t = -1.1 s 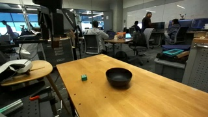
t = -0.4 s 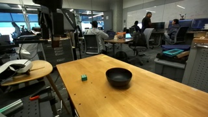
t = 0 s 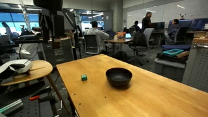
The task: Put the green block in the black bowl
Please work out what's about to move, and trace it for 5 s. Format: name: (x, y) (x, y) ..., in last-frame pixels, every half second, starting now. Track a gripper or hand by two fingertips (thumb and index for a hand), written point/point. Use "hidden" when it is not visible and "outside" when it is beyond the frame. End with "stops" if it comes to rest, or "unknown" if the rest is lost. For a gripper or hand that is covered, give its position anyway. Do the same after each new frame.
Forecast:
green block: (84, 78) (84, 78) (84, 78) (84, 78) (84, 78) (84, 78) (84, 78) (85, 78) (85, 78) (88, 74) (92, 69)
gripper: (56, 49)/(47, 41) (69, 50)/(61, 44) (75, 58)/(70, 53) (82, 69)/(78, 63) (82, 73)/(79, 67) (84, 76)/(80, 71) (86, 80)/(83, 74) (85, 79)/(84, 76) (86, 79)/(84, 76) (90, 76)/(88, 73) (94, 70)/(92, 68)

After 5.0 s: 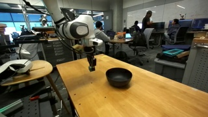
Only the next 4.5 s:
green block: (92, 69) (99, 62) (107, 62) (114, 67) (119, 73) (122, 78) stops
human hand: (4, 24)/(7, 26) (10, 28)/(14, 30) (13, 33)/(18, 35) (16, 42)/(22, 44) (19, 45)/(24, 46) (17, 44)/(22, 45) (12, 38)/(18, 39) (9, 31)/(14, 33) (5, 24)/(9, 26) (2, 19)/(6, 21)
gripper: (94, 70)/(92, 68) (101, 64)/(99, 62) (110, 64)/(107, 62) (116, 68)/(114, 66) (122, 76)/(119, 73) (125, 83)/(121, 79) (127, 80)/(120, 74) (126, 76)/(119, 70) (121, 72)/(114, 67) (117, 63)/(110, 59)

